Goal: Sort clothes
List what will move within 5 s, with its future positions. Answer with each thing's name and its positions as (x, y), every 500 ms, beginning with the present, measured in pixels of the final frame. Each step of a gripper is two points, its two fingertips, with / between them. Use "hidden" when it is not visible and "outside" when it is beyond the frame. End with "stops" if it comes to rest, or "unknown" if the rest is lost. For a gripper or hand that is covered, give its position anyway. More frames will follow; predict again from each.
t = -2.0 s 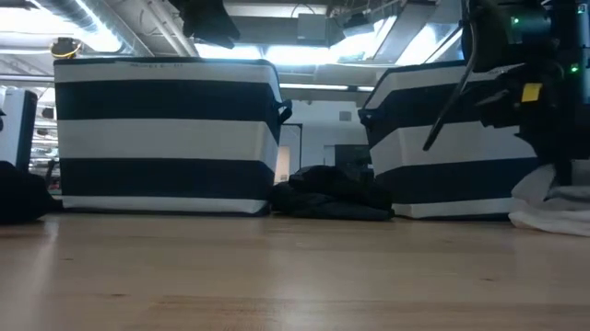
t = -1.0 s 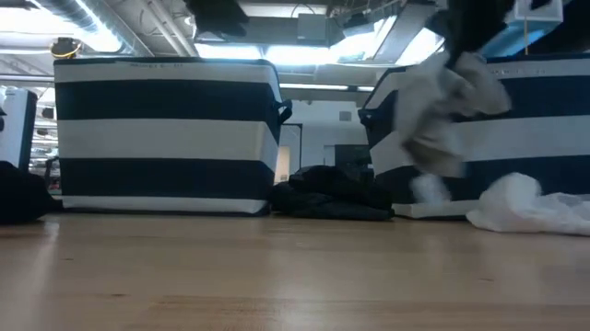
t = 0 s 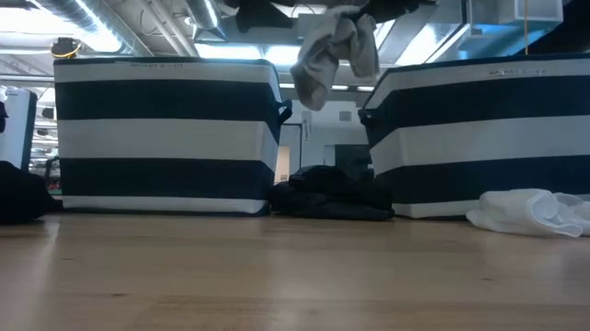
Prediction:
beige cloth: (334, 53) (330, 56) (327, 59) (323, 58) (299, 58) (264, 61) (228, 64) hidden hidden hidden hidden
robot's left gripper: (292, 23)/(294, 4) (318, 36)/(323, 17) (330, 43)/(332, 34) (329, 41)/(329, 41) (307, 10)/(307, 10) (258, 16)/(258, 16) (228, 57)/(229, 57) (216, 83)/(216, 83) (213, 72)/(217, 72) (206, 66)/(210, 62) (211, 62)/(215, 56)
robot's right gripper: (351, 25)/(351, 25) (334, 22)/(334, 22) (326, 15)/(325, 16) (328, 10)/(328, 13) outside (451, 23)/(448, 41) (463, 97)/(463, 106) (468, 114)/(468, 124) (480, 113)/(480, 126) (506, 108)/(507, 128) (523, 122)/(529, 140)

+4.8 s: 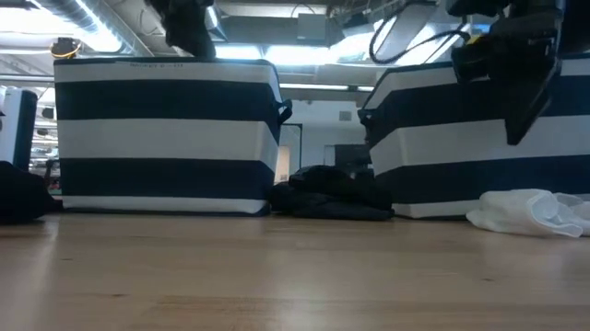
white cloth with tag: (533, 212) (532, 212) (530, 212) (529, 212) (523, 212) (464, 166) (381, 103) (336, 72) (318, 46) (311, 53) (300, 51)
robot's left gripper: (211, 62)/(215, 56) (211, 62)/(215, 57) (211, 62)/(215, 57) (211, 62)/(215, 57) (211, 62)/(215, 56) (222, 50)/(223, 43) (251, 26)/(251, 17) (267, 3)/outside (291, 13)/outside (300, 20)/(294, 10) (307, 14)/(300, 5)
robot's right gripper: (509, 124)/(512, 140) (534, 153)/(540, 167) (489, 196)/(505, 200) (504, 231)/(512, 228) (498, 222)/(498, 222) (436, 146)/(436, 146) (377, 58)/(377, 58) (342, 29)/(342, 29) outside (324, 4)/(324, 4) (312, 1)/(311, 2)

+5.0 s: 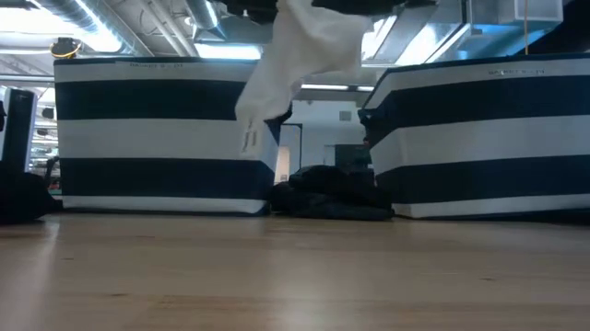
white cloth with tag: (300, 51) (304, 51) (306, 51) (304, 57) (306, 40) (279, 42) (245, 51) hidden hidden hidden hidden
robot's left gripper: (307, 14)/(300, 5) (303, 33)/(292, 24) (307, 21)/(299, 11) (303, 23)/(302, 22) (294, 23)/(294, 22) outside (231, 34)/(232, 34) (215, 66)/(217, 66) (203, 78)/(212, 79) (233, 25)/(237, 11) (245, 24)/outside
robot's right gripper: (312, 1)/(311, 2) (311, 6)/(311, 6) outside outside outside outside/(444, 11) (468, 32)/(451, 47) (472, 58)/(457, 72) (479, 71)/(464, 84) (481, 70)/(466, 85) (509, 68)/(491, 91)

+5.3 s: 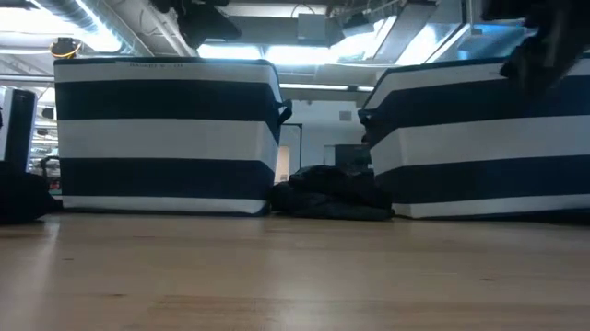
grey ribbed garment: hidden hidden hidden hidden hidden (487, 204) (352, 195) (350, 200) (351, 201) stops
robot's left gripper: (240, 34)/(230, 4) (243, 55)/(233, 25) (246, 63)/(237, 37) (247, 62)/(237, 37) (247, 63)/(237, 37) (249, 84)/(240, 61) (255, 112)/(250, 91) (281, 129)/(284, 111) (306, 174)/(313, 162) (314, 216)/(324, 208) (315, 223)/(316, 222)
robot's right gripper: (559, 60)/(531, 94) outside outside outside outside (430, 160)/(428, 160) (329, 117)/(332, 124) (354, 83)/(354, 98) (400, 171)/(399, 168) (381, 215)/(382, 214) (380, 224)/(383, 221)

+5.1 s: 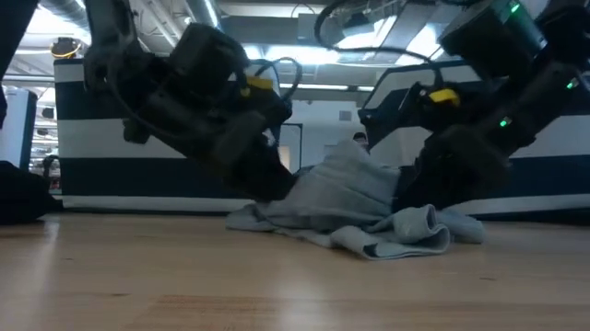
grey ribbed garment: (354, 204) (302, 158) (251, 111) (199, 64) (214, 31) (205, 27) (203, 50) hidden hidden hidden hidden
robot's left gripper: (313, 213)/(313, 213) (295, 76)/(295, 74) outside outside outside outside (217, 29)/(219, 29) (193, 80)/(195, 80) (186, 84)/(191, 84) (190, 51)/(198, 44) (201, 12)/outside
robot's right gripper: (386, 218)/(388, 216) (396, 205)/(398, 202) (392, 200)/(395, 200) (390, 197)/(393, 198) (384, 188)/(387, 192) (390, 186)/(393, 195) stops

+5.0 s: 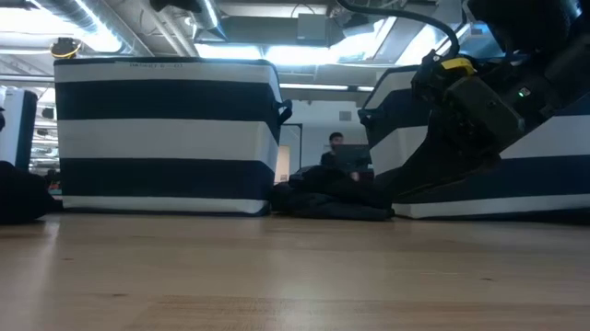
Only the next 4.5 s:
black garment with tag: (13, 194) (13, 194) (13, 194) (13, 194) (13, 194) (58, 190) (133, 184) (200, 177) (232, 171) (265, 165)
robot's left gripper: (201, 12)/outside (182, 7)/outside (163, 41)/(145, 20) (141, 109)/(129, 91) (35, 162)/(29, 154) (2, 193)/outside (73, 191)/(72, 190) (215, 148)/(215, 148) (255, 137)/(255, 137) (260, 130)/(259, 130)
robot's right gripper: (387, 184)/(391, 191) (385, 180)/(389, 187) (340, 140)/(347, 139) (319, 144)/(326, 137) (316, 147)/(325, 143) (317, 147)/(325, 143) (316, 146)/(320, 143) (287, 83)/(293, 96) (258, 91)/(270, 111) (252, 134)/(260, 136)

